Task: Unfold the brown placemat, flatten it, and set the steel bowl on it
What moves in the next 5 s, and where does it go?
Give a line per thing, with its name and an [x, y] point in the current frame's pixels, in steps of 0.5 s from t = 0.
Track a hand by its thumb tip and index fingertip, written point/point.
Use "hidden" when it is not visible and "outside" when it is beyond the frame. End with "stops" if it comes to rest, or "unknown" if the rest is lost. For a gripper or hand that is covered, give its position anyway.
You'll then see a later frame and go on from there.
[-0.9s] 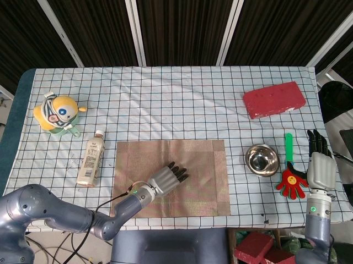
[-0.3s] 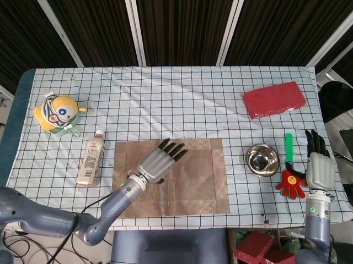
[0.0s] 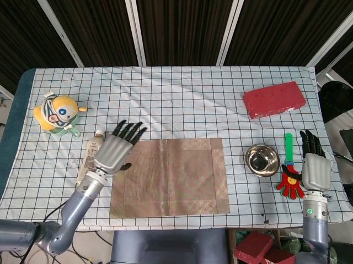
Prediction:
steel bowl: [263, 160] [263, 160] [263, 160] [263, 160] [263, 160] [254, 155] [236, 155] [211, 160] [185, 162] [173, 162] [169, 159]
left robot hand: [131, 164]/[147, 128] [76, 163]/[70, 122] [61, 164]/[50, 125] [62, 163]/[51, 124] [63, 163]/[52, 124] [65, 163]/[53, 124] [63, 162]/[51, 123] [62, 160]/[48, 121] [61, 158]/[45, 119] [59, 156]/[41, 117] [59, 157]/[41, 117]
right robot hand: [282, 165]/[301, 131] [272, 172]/[283, 138] [256, 178]/[267, 150] [251, 179]/[260, 154] [250, 173]/[256, 157] [249, 172]/[249, 157] [235, 164]/[238, 153] [210, 166]/[210, 153] [186, 166]/[183, 152] [176, 167]/[174, 152] [176, 177]/[180, 153]

